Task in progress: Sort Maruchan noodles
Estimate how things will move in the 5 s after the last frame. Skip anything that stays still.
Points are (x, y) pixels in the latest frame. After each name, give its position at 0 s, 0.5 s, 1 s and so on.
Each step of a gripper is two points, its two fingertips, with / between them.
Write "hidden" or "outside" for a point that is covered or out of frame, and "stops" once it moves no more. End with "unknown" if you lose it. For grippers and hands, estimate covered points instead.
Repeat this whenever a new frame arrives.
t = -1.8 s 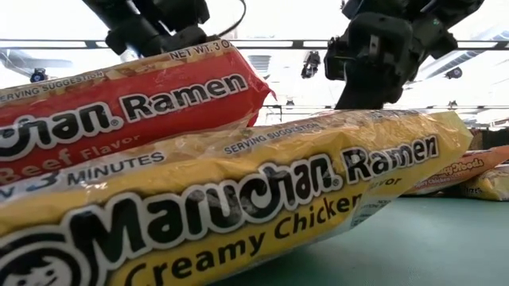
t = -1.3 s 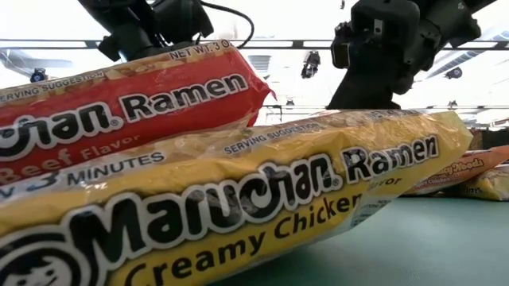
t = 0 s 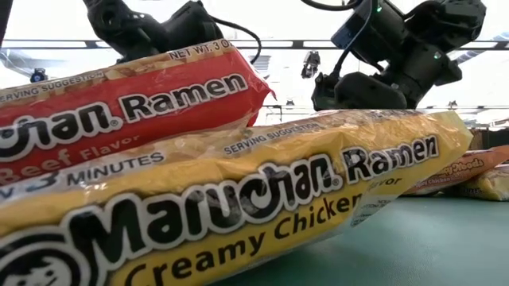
red ramen packet: hidden hidden hidden hidden hidden hidden (190, 120) (97, 62) (30, 63) (8, 78) (0, 98)
robot's left gripper: (232, 168)/(242, 149) (243, 155)/(254, 129) (255, 144)/(270, 115) (253, 149)/(269, 122) (256, 173)/(269, 153) (251, 160)/(256, 149) (222, 122)/(226, 113) (115, 71)/(111, 60) outside (4, 98)/outside outside
robot's right gripper: (322, 195)/(325, 198) (324, 198)/(327, 200) (319, 194)/(320, 195) (302, 180)/(303, 181) (297, 175)/(299, 176) (309, 149)/(307, 158) (318, 128)/(314, 139) (318, 129)/(315, 139) (315, 130)/(312, 139) stops

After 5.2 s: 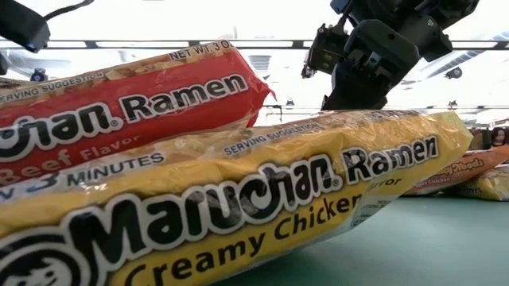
orange noodle packet: (447, 172) (447, 172) (447, 172) (447, 172) (447, 172) (447, 172) (446, 172) (441, 174) (425, 182) stops
robot's left gripper: outside outside outside outside (58, 106)/(58, 108) (121, 79)/(126, 76) (172, 77)/(178, 74) (193, 97)/(197, 94) (241, 99)/(248, 93) (255, 131)/(263, 127) (236, 152)/(246, 151)
robot's right gripper: (309, 131)/(307, 139) (307, 132)/(306, 139) (306, 132)/(305, 139) (306, 132)/(305, 139) (320, 114)/(319, 124) (398, 139)/(403, 144) (431, 136)/(435, 137) (439, 163)/(442, 163) (378, 146)/(380, 151) (354, 138)/(357, 143) (303, 158)/(308, 161)

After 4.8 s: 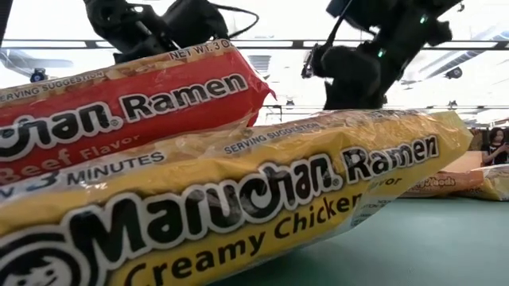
orange noodle packet: (425, 182) (425, 182) (425, 182) (420, 180) (411, 181) (407, 181) (408, 181) stops
robot's left gripper: (248, 142)/(257, 139) (220, 164)/(229, 165) (228, 162)/(237, 162) (233, 166)/(241, 164) (235, 167)/(238, 160) (229, 137)/(236, 140) (228, 147)/(234, 149) (264, 147)/(271, 139) (273, 155)/(280, 142) (281, 156)/(289, 142) (286, 150)/(290, 142)
robot's right gripper: (313, 139)/(317, 142) (299, 171)/(306, 174) (287, 154)/(294, 161) (286, 179)/(293, 183) (305, 185)/(310, 184) (290, 149)/(297, 151) (291, 170)/(298, 172) (316, 184)/(322, 184) (323, 190)/(328, 188) (313, 181)/(318, 180) (316, 183)/(321, 180)

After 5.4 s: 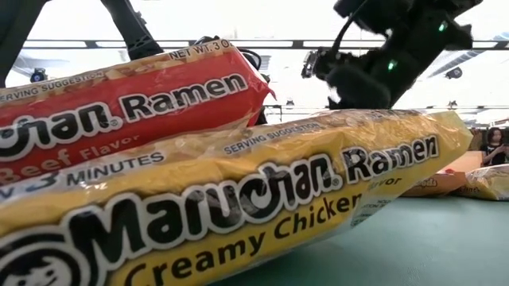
robot's left gripper: (284, 148)/(288, 141) (273, 123)/(276, 117) (256, 136)/(260, 131) (252, 141)/(256, 135) (248, 147)/(257, 137) (261, 153)/(271, 140) (274, 160)/(281, 147) (276, 151)/(278, 147) (271, 135)/(273, 130) (236, 112)/(238, 108) (173, 105)/(175, 103)
robot's right gripper: (314, 153)/(318, 153) (318, 129)/(322, 132) (314, 130)/(320, 130) (302, 159)/(310, 157) (303, 180)/(311, 176) (307, 186)/(314, 181) (308, 186)/(315, 181) (309, 175)/(314, 171) stops

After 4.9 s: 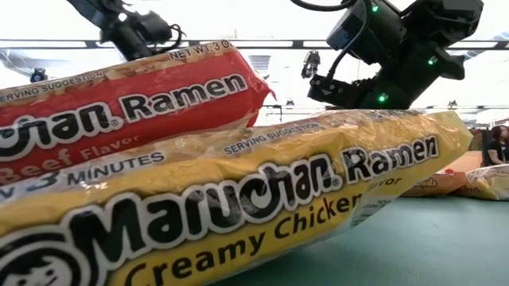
robot's left gripper: (184, 104)/(187, 102) (138, 124)/(141, 124) (130, 137)/(135, 140) (129, 133)/(137, 137) (183, 115)/(190, 110) (217, 97)/(221, 90) (241, 118)/(246, 112) (261, 132)/(267, 125) (275, 166)/(283, 164) (264, 187)/(270, 188) (262, 188)/(268, 189)
robot's right gripper: (309, 175)/(313, 172) (308, 174)/(312, 171) (308, 174)/(312, 171) (307, 174)/(312, 171) (319, 136)/(323, 137) (389, 150)/(394, 151) (381, 178)/(384, 177) (313, 155)/(316, 157) (325, 128)/(329, 131) (324, 140)/(334, 144) (313, 138)/(323, 149)

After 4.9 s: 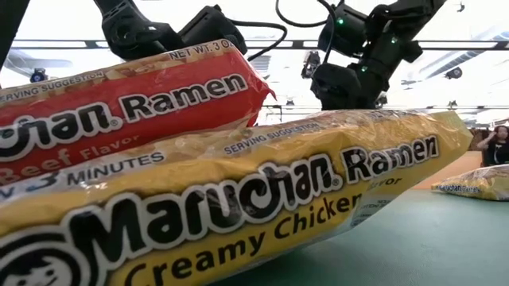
robot's left gripper: (263, 188)/(268, 189) (262, 188)/(268, 189) (262, 185)/(269, 187) (257, 154)/(262, 153) (247, 153)/(252, 152) (247, 150)/(252, 150) stops
robot's right gripper: (315, 138)/(326, 149) (304, 158)/(314, 173) (306, 171)/(312, 182) (308, 171)/(311, 178) (323, 156)/(326, 162) (344, 118)/(346, 120) (388, 90)/(386, 87) (403, 115)/(398, 111) (393, 124)/(390, 118) (393, 120)/(391, 113) (398, 112)/(397, 104)

